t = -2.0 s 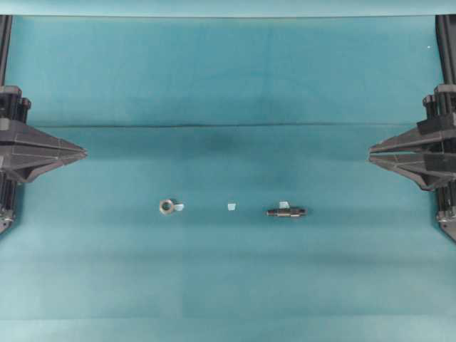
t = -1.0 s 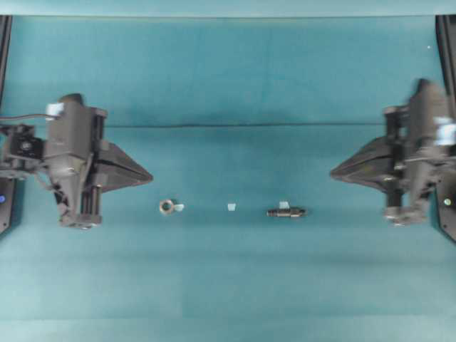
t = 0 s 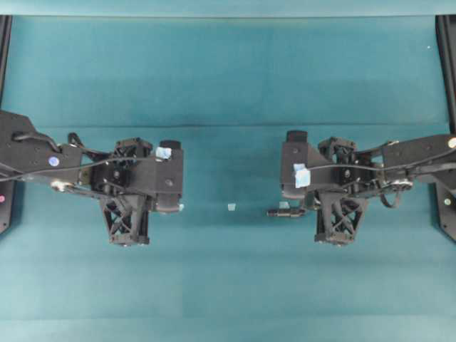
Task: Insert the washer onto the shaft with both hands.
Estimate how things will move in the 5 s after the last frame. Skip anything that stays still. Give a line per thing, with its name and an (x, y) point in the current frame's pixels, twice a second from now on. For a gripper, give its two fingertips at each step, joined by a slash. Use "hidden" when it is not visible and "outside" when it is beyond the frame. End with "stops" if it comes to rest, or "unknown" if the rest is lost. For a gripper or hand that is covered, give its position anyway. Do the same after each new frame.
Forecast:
robot's left gripper: (170, 203)/(170, 204) (159, 204)/(159, 205) (166, 203)/(166, 204) (166, 184)/(164, 226) (171, 188)/(170, 227) (173, 184)/(173, 223) (172, 185)/(172, 223) (172, 186)/(172, 225) (172, 187)/(171, 226) (172, 198)/(171, 217) (172, 200)/(171, 215)
robot's right gripper: (302, 203)/(302, 203) (295, 202)/(295, 202) (293, 211)/(294, 196) (294, 223)/(295, 186) (293, 222)/(294, 186) (292, 225)/(292, 189) (293, 226)/(293, 190) (292, 227)/(292, 192) (293, 227)/(293, 193) (293, 217)/(293, 206) (294, 212)/(294, 208)

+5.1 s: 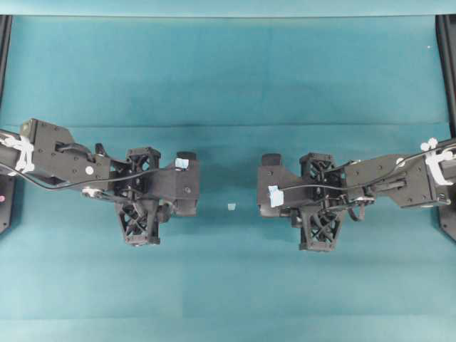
silver metal washer: (167, 205) (168, 205) (176, 201) (191, 196) (198, 196) (205, 199) (217, 205) (226, 209) (230, 210) (235, 211) (240, 212)
dark threaded metal shaft: (286, 212) (286, 212) (283, 210) (277, 207) (278, 208) (276, 211) (270, 213) (266, 214) (257, 214) (252, 214) (251, 213)
robot's left gripper: (172, 200)/(171, 215) (171, 200)/(171, 215) (180, 195)/(179, 211) (194, 187)/(194, 203) (199, 186)/(199, 203) (207, 190)/(207, 207) (222, 195)/(222, 212) (229, 200)/(229, 218) (231, 201)/(231, 218) (234, 202)/(234, 219) (240, 202)/(240, 219)
robot's right gripper: (294, 212)/(294, 208) (294, 212)/(294, 208) (292, 209)/(292, 204) (282, 209)/(282, 205) (284, 210)/(283, 205) (281, 213)/(281, 208) (274, 217)/(274, 212) (271, 217)/(271, 213) (262, 217)/(261, 212) (258, 217)/(258, 212) (257, 216)/(256, 212)

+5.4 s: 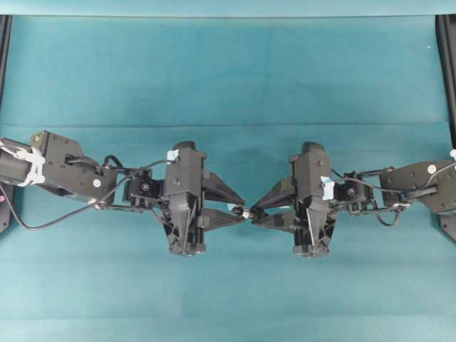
robot's left gripper: (243, 202)/(243, 219) (248, 203)/(248, 220) (251, 204)/(251, 221) (252, 203)/(252, 221) (253, 186)/(255, 230) (233, 184)/(234, 227) (184, 178)/(182, 222) (168, 175)/(166, 221) stops

